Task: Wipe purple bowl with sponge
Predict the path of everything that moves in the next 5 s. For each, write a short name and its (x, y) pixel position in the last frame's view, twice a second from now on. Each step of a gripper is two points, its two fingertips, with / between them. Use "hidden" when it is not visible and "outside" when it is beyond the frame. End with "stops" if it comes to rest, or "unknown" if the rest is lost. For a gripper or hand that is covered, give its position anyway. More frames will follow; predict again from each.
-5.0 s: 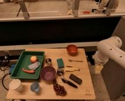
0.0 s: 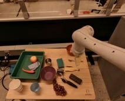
robot's right gripper: (77, 66)/(71, 53) (76, 65)/(69, 52) (76, 63)/(66, 52) (74, 60)/(62, 53) (72, 61)/(60, 58) (70, 62)/(58, 63) (67, 63)/(56, 66) (66, 64)/(55, 66) (64, 65)/(60, 65) (61, 64)/(60, 64) (58, 64)/(57, 64)

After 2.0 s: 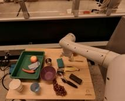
robot's right gripper: (72, 61)/(60, 58) (70, 62)/(58, 63) (67, 63)/(56, 66) (66, 64)/(55, 66) (64, 65)/(60, 65) (61, 64)/(60, 64) (58, 64)/(57, 64) (56, 65)/(55, 65) (57, 64)/(53, 65) (61, 63)/(50, 65) (62, 62)/(50, 64)

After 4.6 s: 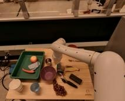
green sponge: (59, 64) (58, 65) (58, 65) (57, 66) (57, 66) (56, 66) (56, 67) (55, 67) (54, 67) (53, 66) (52, 67)
robot's right gripper: (62, 63)/(50, 65) (62, 62)/(50, 64) (63, 63)/(52, 66) (61, 65)/(56, 66) (58, 66)/(58, 66) (58, 64)/(57, 65) (56, 66)/(55, 67) (54, 66)/(53, 66) (54, 65)/(53, 66) (52, 65)/(52, 66) (51, 67)/(50, 67)

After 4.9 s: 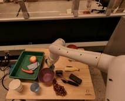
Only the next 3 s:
green sponge: (52, 67) (51, 68) (51, 69) (50, 70) (50, 72) (49, 73) (49, 74)
robot's right gripper: (51, 66)/(50, 66) (49, 71)/(48, 72) (48, 75)/(47, 75) (48, 74)/(47, 75) (48, 74)/(47, 74) stops

